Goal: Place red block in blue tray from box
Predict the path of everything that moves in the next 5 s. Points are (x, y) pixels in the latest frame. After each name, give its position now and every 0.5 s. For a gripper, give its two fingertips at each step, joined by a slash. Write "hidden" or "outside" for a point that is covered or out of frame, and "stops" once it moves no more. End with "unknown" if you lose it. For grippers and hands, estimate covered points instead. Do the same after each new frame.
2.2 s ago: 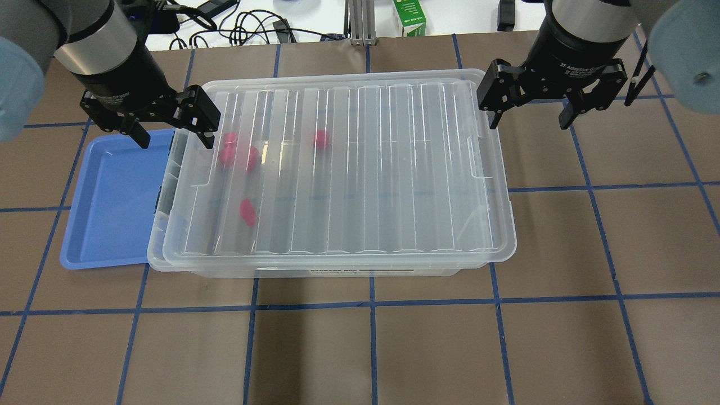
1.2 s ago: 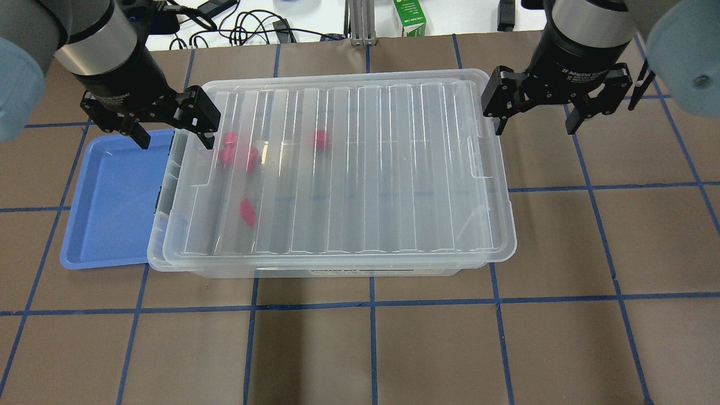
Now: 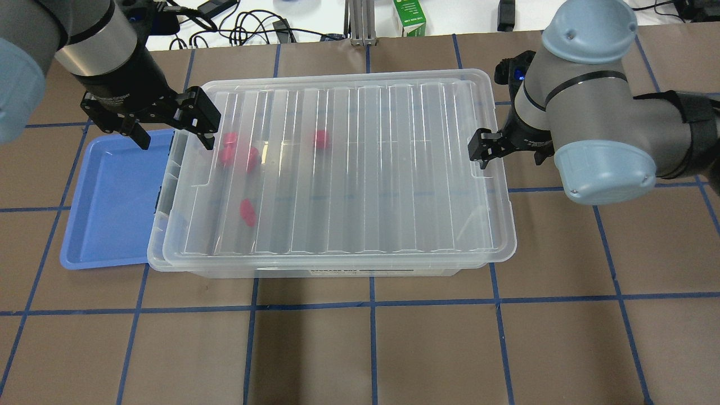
clear plastic lid: (342, 170) (342, 170) (354, 170) (383, 171) (403, 170) (422, 170) (430, 170) (434, 170) stops
robot's left gripper: (151, 145)/(209, 144) (151, 145)/(209, 144) (151, 145)/(209, 144) (151, 145)/(209, 144) (152, 144)/(210, 144) (152, 144)/(210, 143) (157, 139)/(215, 138) (189, 137)/(239, 135) (205, 153)/(252, 152) (210, 177)/(254, 174) (213, 191)/(256, 187)
robot's right gripper: (486, 160)/(537, 158) (489, 146)/(538, 145) (502, 151)/(551, 145) (538, 155)/(588, 148) (562, 155)/(614, 149) (576, 154)/(629, 149) (590, 154)/(644, 148) (596, 152)/(650, 146) (567, 120)/(625, 115) (513, 114)/(574, 112) (502, 116)/(563, 115)

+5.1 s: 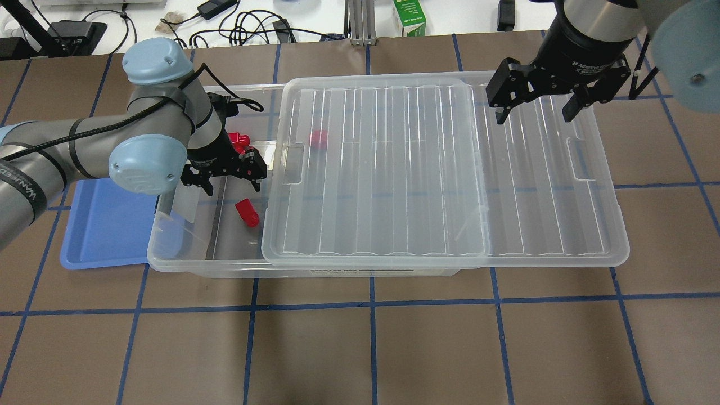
red block: (248, 211) (248, 211) (248, 211) (248, 211) (247, 214) (243, 206) (228, 176) (158, 153) (124, 160) (131, 181) (136, 198)
robot's left gripper: (214, 192)/(256, 188) (221, 203)/(262, 197) (224, 211)/(264, 205) (226, 219)/(264, 206) (234, 224)/(263, 213) (241, 216)/(255, 211) (221, 175)/(237, 170) (154, 150)/(171, 148) (104, 170)/(119, 170) (119, 198)/(134, 198) (106, 191)/(138, 191)
robot's right gripper: (502, 116)/(563, 116) (501, 117)/(562, 116) (501, 117)/(562, 116) (501, 117)/(562, 116) (501, 118)/(562, 116) (501, 118)/(562, 116) (501, 118)/(562, 116) (534, 114)/(596, 113) (639, 137)/(699, 135) (647, 170)/(702, 169) (612, 167)/(663, 164)

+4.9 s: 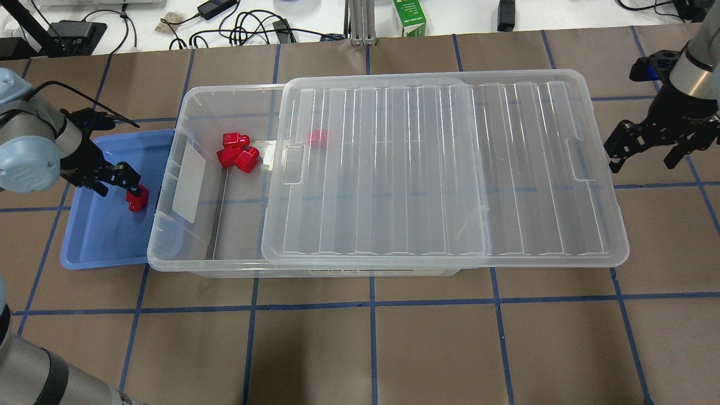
clear plastic lid: (440, 170) (409, 168) (361, 171) (351, 172) (341, 173) (332, 173) stops
robot's left gripper: (110, 194)/(137, 194) (91, 157)/(133, 157) (109, 130)/(160, 130) (166, 130)/(222, 133) (154, 139)/(210, 140) stops
robot's right gripper: (618, 167)/(670, 165) (571, 163)/(622, 157) (531, 163)/(580, 155) (506, 165)/(554, 156) (509, 137)/(560, 127) (495, 115)/(553, 106) (479, 126)/(538, 117) stops

